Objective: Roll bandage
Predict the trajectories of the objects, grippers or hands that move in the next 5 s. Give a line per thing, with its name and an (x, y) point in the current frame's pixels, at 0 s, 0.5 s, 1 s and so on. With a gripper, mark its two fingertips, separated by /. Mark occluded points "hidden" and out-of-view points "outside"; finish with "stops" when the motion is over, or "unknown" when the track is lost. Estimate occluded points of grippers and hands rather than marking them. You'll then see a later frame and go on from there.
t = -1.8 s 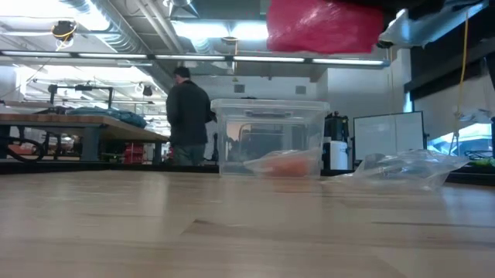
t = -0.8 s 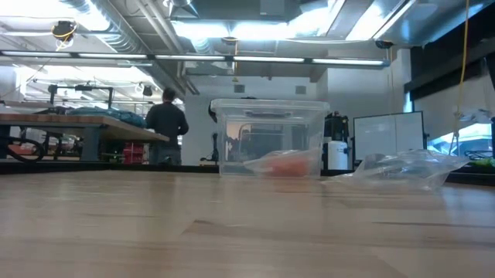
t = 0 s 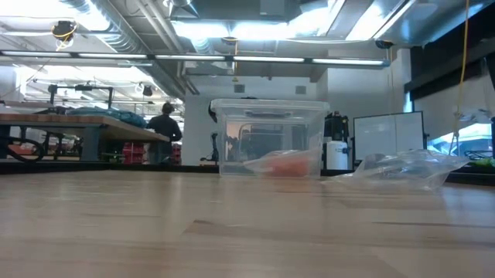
red bandage: hidden hidden (276, 26) (272, 21) (272, 39) (274, 40) (324, 29) (332, 28) (330, 23) (329, 8) (313, 5)
robot's right gripper: outside outside (257, 51)/(263, 65) (258, 26)/(265, 53) (255, 3)/(267, 39) outside/(332, 4) outside/(365, 24) (370, 15)/(351, 48) (340, 31)/(337, 35) (325, 23)/(325, 23) (334, 3)/(331, 9)

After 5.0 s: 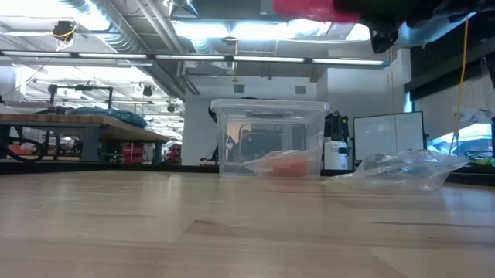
red bandage: (313, 5) hidden hidden (288, 2) (286, 1) (290, 3) hidden hidden hidden hidden hidden
robot's right gripper: (334, 3)/(331, 9) outside/(326, 2) outside/(318, 17) outside/(313, 6) outside/(313, 9) (301, 1)/(299, 16) (303, 20)/(303, 20) outside outside outside outside

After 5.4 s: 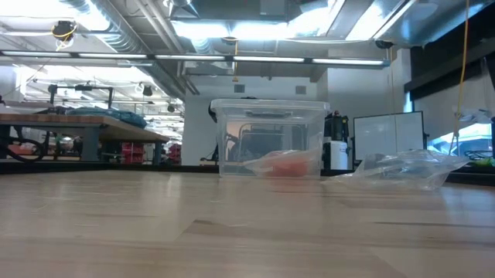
robot's left gripper: outside outside outside outside outside outside outside outside outside (214, 102)/(214, 102) (198, 153)/(198, 154)
robot's right gripper: outside outside outside outside outside outside outside outside outside (376, 56)/(360, 68) (368, 77)/(354, 90)

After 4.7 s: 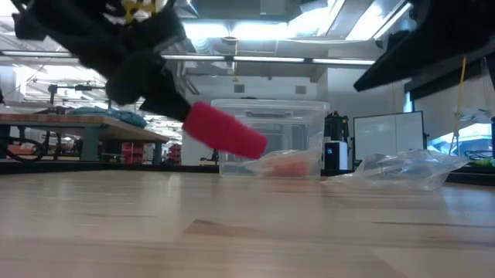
red bandage: (224, 131) (220, 135) (215, 139) (204, 135) (212, 129) (217, 139) (208, 150) (194, 160) (181, 170) stops
empty clear plastic bag: (402, 171) (402, 171) (402, 171) (402, 171) (402, 171) (402, 171) (402, 171) (402, 171) (402, 171) (377, 157) (342, 95)
robot's left gripper: (203, 128)/(203, 128) (197, 158)/(197, 158) (196, 140)/(195, 144) (174, 133)/(170, 136) (185, 129)/(184, 130) (210, 105)/(209, 104) (200, 106)/(199, 105) (193, 92)/(191, 90) (195, 106)/(193, 103) (198, 105)/(197, 102) (225, 53)/(229, 42)
robot's right gripper: (370, 79)/(356, 90) (368, 75)/(353, 88) (370, 78)/(354, 90) (372, 77)/(355, 90) (372, 76)/(355, 90) (295, 77)/(293, 88) (259, 121)/(260, 125) (306, 111)/(298, 116) (421, 154)/(398, 144) (399, 168)/(398, 167) (352, 71)/(352, 71)

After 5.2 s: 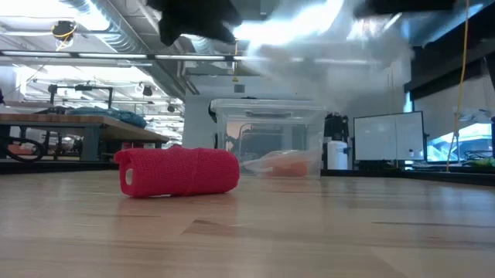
empty clear plastic bag: (329, 51) (318, 8) hidden hidden hidden hidden hidden hidden hidden hidden (309, 27)
robot's left gripper: (236, 38)/(241, 24) (235, 6)/outside outside outside outside outside outside outside outside outside outside
robot's right gripper: (355, 15)/(355, 15) outside outside outside outside outside outside outside outside outside outside

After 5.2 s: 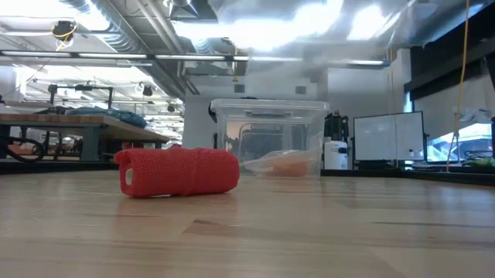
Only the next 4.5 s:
empty clear plastic bag: (309, 27) (290, 48) (287, 53) (289, 53) (303, 29) (317, 6) (303, 8) (289, 9) (282, 11) (277, 12)
robot's left gripper: (210, 2)/(210, 2) (204, 20)/(204, 20) (201, 17)/(201, 17) (201, 15)/(201, 13) outside outside outside outside outside outside
robot's right gripper: outside outside (269, 4)/(268, 6) (273, 12)/(273, 12) outside outside outside outside outside outside

